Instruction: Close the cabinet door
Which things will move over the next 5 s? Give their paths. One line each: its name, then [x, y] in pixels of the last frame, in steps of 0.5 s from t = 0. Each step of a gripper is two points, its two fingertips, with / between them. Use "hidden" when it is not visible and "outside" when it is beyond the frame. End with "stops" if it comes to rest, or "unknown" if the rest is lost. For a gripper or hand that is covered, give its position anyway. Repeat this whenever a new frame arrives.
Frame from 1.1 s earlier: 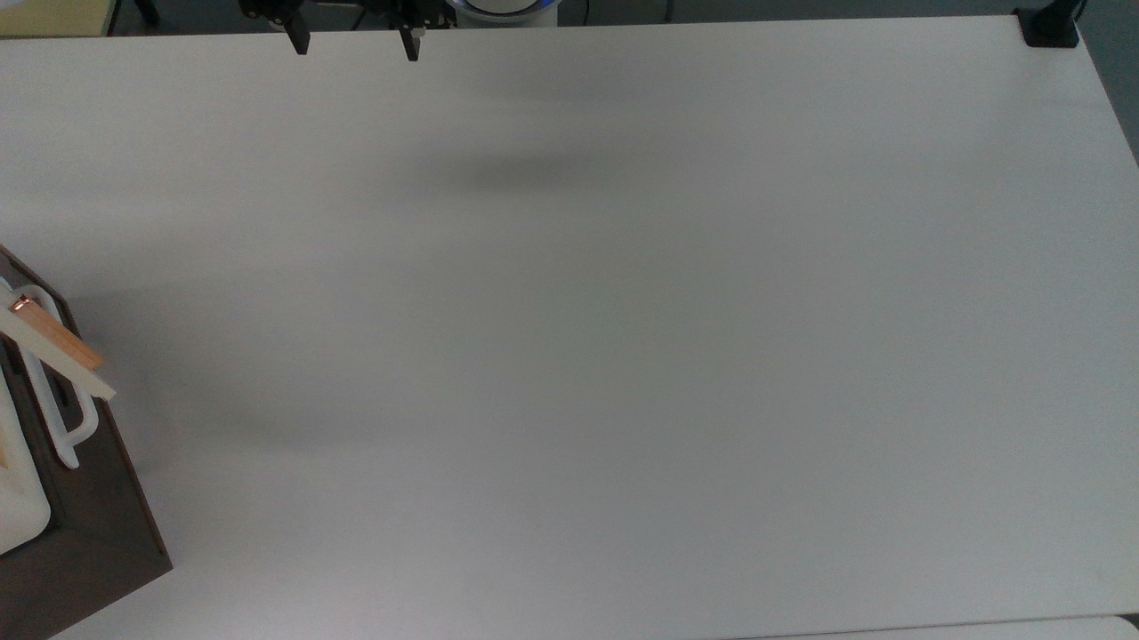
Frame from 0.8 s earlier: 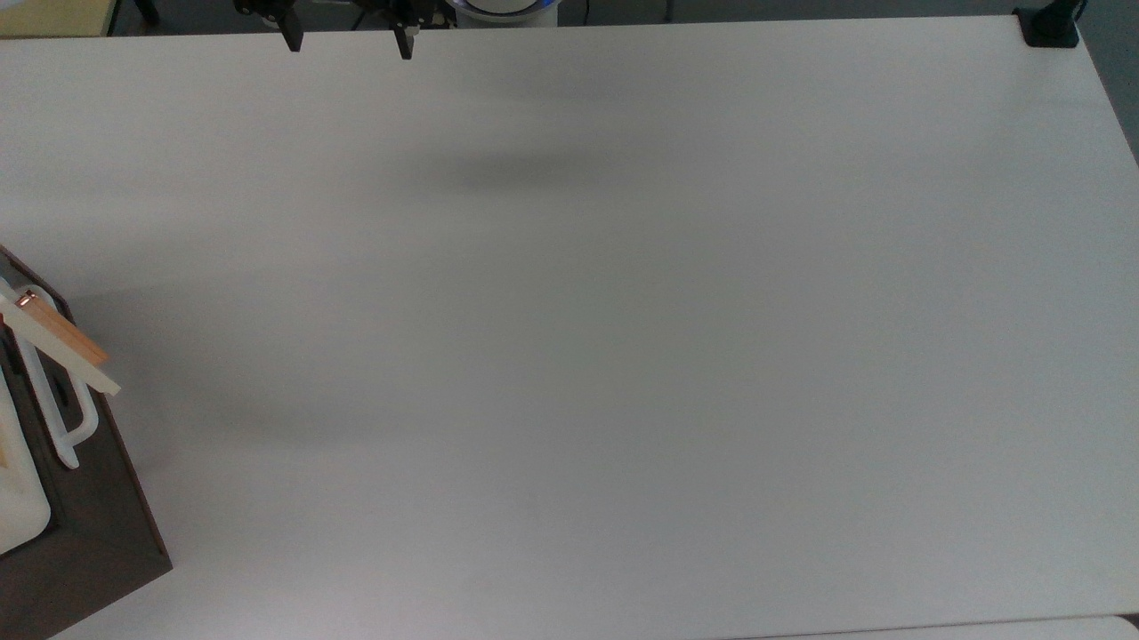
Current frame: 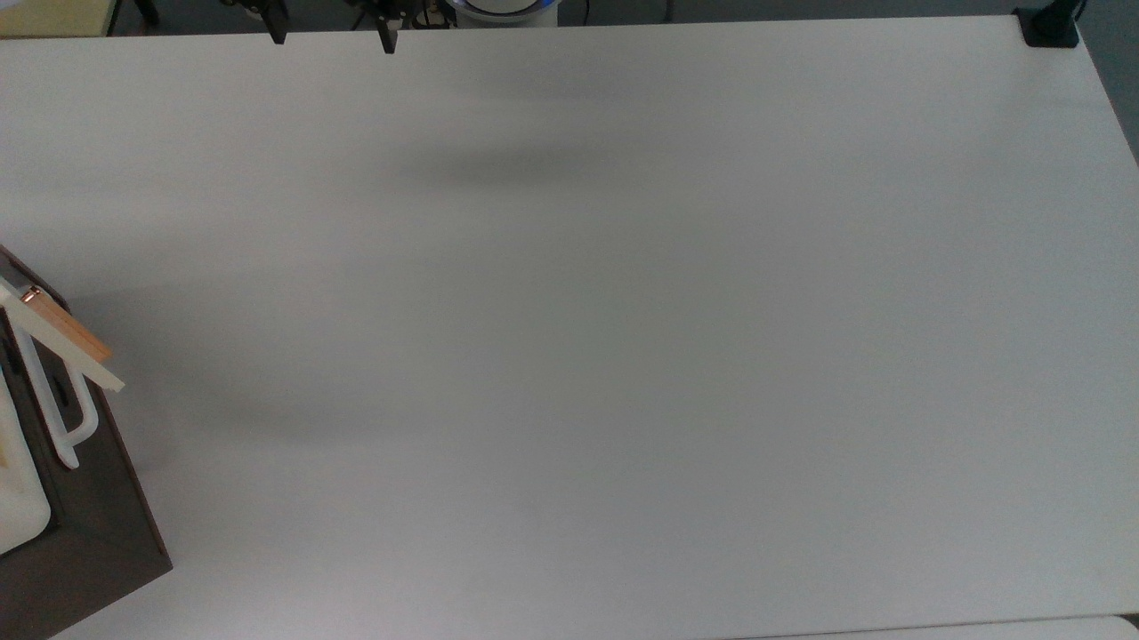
cream cabinet door with wooden handle: [60, 332] [62, 329] [63, 325] [65, 321] [49, 352] [21, 405] hidden hidden hidden hidden hidden
gripper: [288, 43]/[387, 53] [318, 55]/[364, 59] [272, 99]/[287, 101] [135, 184]/[148, 188] [17, 223]/[30, 228] outside outside outside [122, 208]/[139, 217] [267, 109]/[350, 135] [359, 76]/[459, 84]

